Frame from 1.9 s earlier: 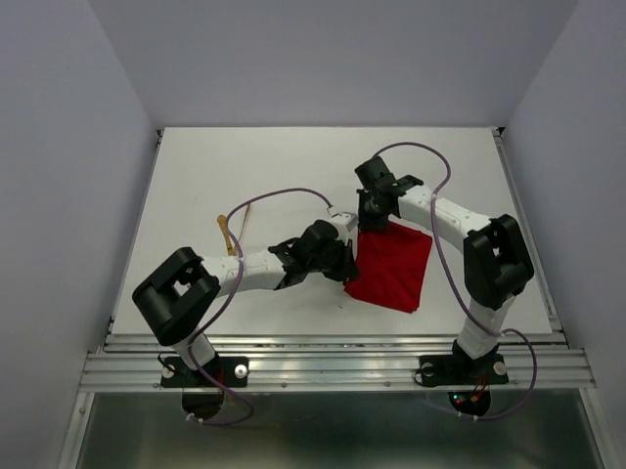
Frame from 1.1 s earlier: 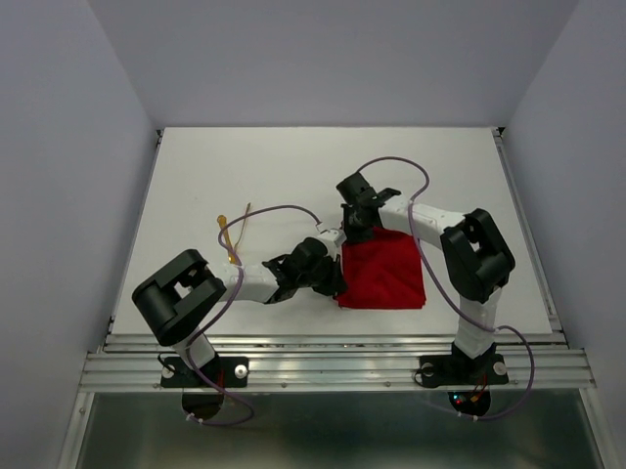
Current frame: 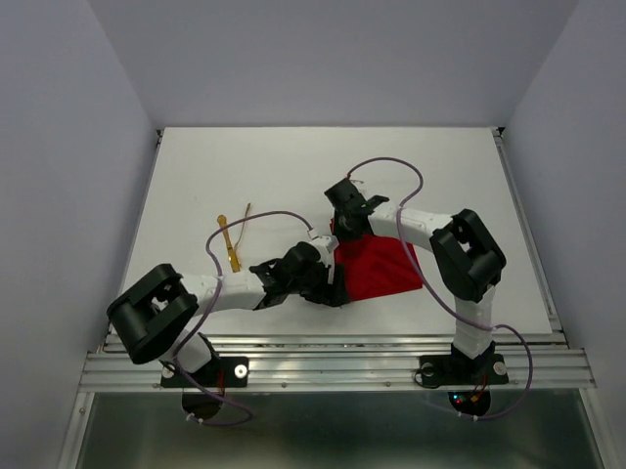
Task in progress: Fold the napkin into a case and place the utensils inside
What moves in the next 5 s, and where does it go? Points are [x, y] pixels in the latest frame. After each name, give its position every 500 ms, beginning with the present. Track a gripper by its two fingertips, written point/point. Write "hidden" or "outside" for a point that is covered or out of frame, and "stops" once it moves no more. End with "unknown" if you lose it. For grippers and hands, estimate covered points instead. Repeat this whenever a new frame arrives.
red napkin: [375, 260] [368, 258] [368, 258] [368, 258] [368, 258] [367, 257] stops
robot's left gripper: [329, 293]/[349, 299] [300, 272]/[323, 273] [310, 244]/[310, 244] [316, 232]/[316, 232] [316, 233]/[316, 233] [318, 232]/[318, 232] [319, 231]/[319, 231] [319, 231]/[319, 231] [317, 231]/[317, 231] [305, 232]/[306, 232] [321, 227]/[321, 227]
robot's right gripper: [339, 237]/[339, 237] [317, 236]/[339, 238] [354, 206]/[367, 209] [333, 235]/[346, 235] [326, 239]/[338, 239] [331, 238]/[331, 238] [330, 237]/[330, 237] [323, 235]/[323, 235] [323, 239]/[323, 239] [316, 233]/[331, 232] [382, 243]/[385, 243]

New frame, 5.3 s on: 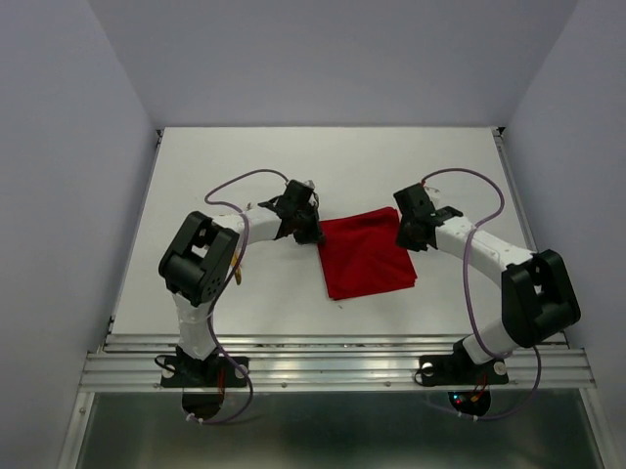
red napkin: [365, 254] [364, 253] [358, 260] [358, 260] [359, 260] [359, 260] [360, 261] [354, 271] [347, 283] [346, 284] [341, 287]
robot's left gripper: [325, 240]/[325, 240] [324, 237]/[324, 237] [320, 240]/[320, 240] [318, 286]/[318, 286] [321, 288]/[321, 288] [321, 283]/[321, 283] [322, 284]/[322, 284] [311, 298]/[311, 298] [319, 264]/[319, 264] [332, 264]/[332, 264] [339, 260]/[343, 261]
robot's right gripper: [404, 245]/[405, 245] [404, 264]/[404, 264] [400, 267]/[400, 267] [388, 228]/[388, 228] [390, 226]/[390, 226] [396, 215]/[396, 215] [395, 225]/[395, 225] [389, 251]/[389, 251] [401, 238]/[404, 239] [417, 244]/[418, 245] [397, 253]/[397, 253]

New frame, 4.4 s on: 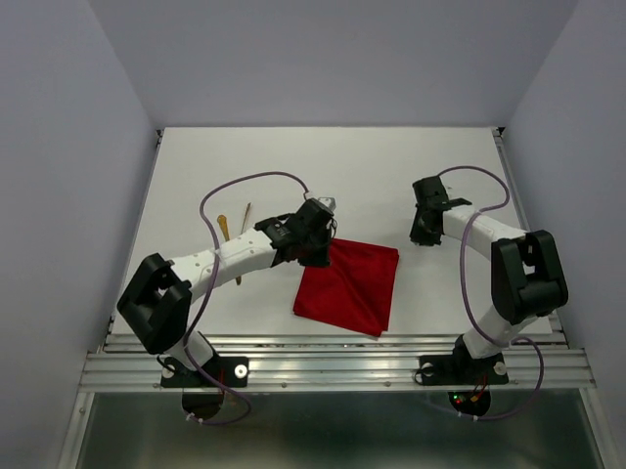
red napkin: [347, 283] [342, 286] [337, 289] [333, 292] stops
robot's left gripper: [328, 264]/[328, 264] [338, 261]/[341, 261] [351, 261]/[363, 263] [360, 261]/[373, 264] [374, 253]/[384, 255] [377, 261]/[388, 264] [377, 265]/[382, 266] [377, 263]/[377, 263] [373, 257]/[373, 257] stops
robot's right gripper: [418, 242]/[419, 242] [403, 252]/[403, 252] [393, 254]/[395, 254] [404, 249]/[411, 252] [412, 249]/[419, 252] [415, 252]/[422, 256] [415, 253]/[422, 256] [403, 259]/[410, 262] [387, 258]/[394, 262] [377, 246]/[385, 251] [369, 248]/[374, 251]

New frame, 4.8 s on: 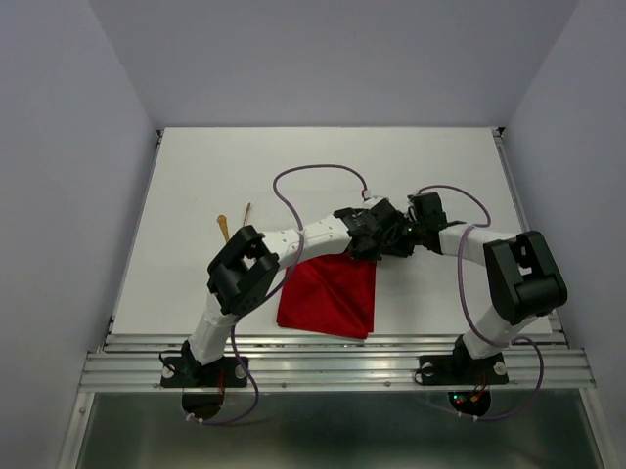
robot's left gripper: [369, 258]/[369, 258] [367, 258]/[367, 258] [365, 258]/[365, 258] [362, 253]/[362, 253] [366, 240]/[366, 240] [361, 243]/[373, 245] [356, 241]/[364, 242] [353, 300]/[361, 303] [334, 292]/[342, 293] [320, 289]/[327, 289] [315, 288]/[321, 288]
robot's right gripper: [371, 246]/[378, 250] [369, 251]/[370, 252] [370, 250]/[370, 250] [372, 247]/[372, 247] [372, 249]/[372, 249] [374, 249]/[375, 249] [386, 248]/[391, 251] [372, 298]/[379, 301] [365, 320]/[371, 323] [369, 320]/[369, 320] [364, 317]/[364, 317]

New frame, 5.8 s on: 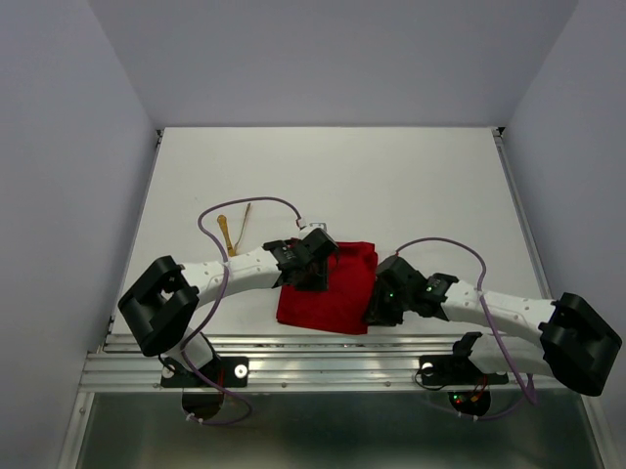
red napkin: [327, 286] [327, 285] [326, 278] [324, 270] stops
robot's left gripper: [314, 287]/[325, 287] [314, 287]/[324, 288] [309, 282]/[319, 282] [295, 272]/[308, 272] [277, 299]/[300, 296] [290, 308]/[299, 306] [295, 310]/[295, 310] [295, 310]/[295, 310] [295, 310]/[295, 310] [294, 309]/[296, 308] [281, 275]/[294, 271]
robot's right gripper: [361, 319]/[367, 321] [366, 319]/[366, 319] [367, 305]/[367, 305] [367, 286]/[372, 286] [366, 287]/[374, 288] [364, 282]/[379, 284] [367, 285]/[379, 287] [366, 289]/[376, 291] [369, 288]/[377, 290] [373, 290]/[373, 290] [364, 248]/[371, 250]

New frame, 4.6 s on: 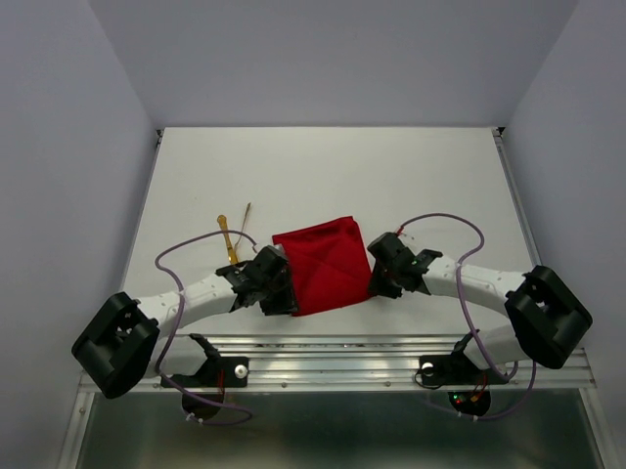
robot's left gripper: [287, 310]/[299, 308] [277, 264]/[288, 260] [272, 244]/[283, 240] [278, 234]/[288, 230] [301, 221]/[310, 219] [331, 232]/[331, 232] [335, 233]/[335, 233] [334, 233]/[334, 233] [331, 224]/[331, 224] [329, 231]/[329, 231] [329, 231]/[329, 231]
robot's right gripper: [369, 287]/[377, 290] [358, 235]/[361, 236] [335, 222]/[337, 222] [351, 226]/[353, 226] [351, 215]/[361, 217] [354, 220]/[369, 221] [351, 230]/[369, 232] [350, 228]/[366, 230] [350, 228]/[364, 229] [347, 227]/[362, 229] [352, 229]/[352, 229]

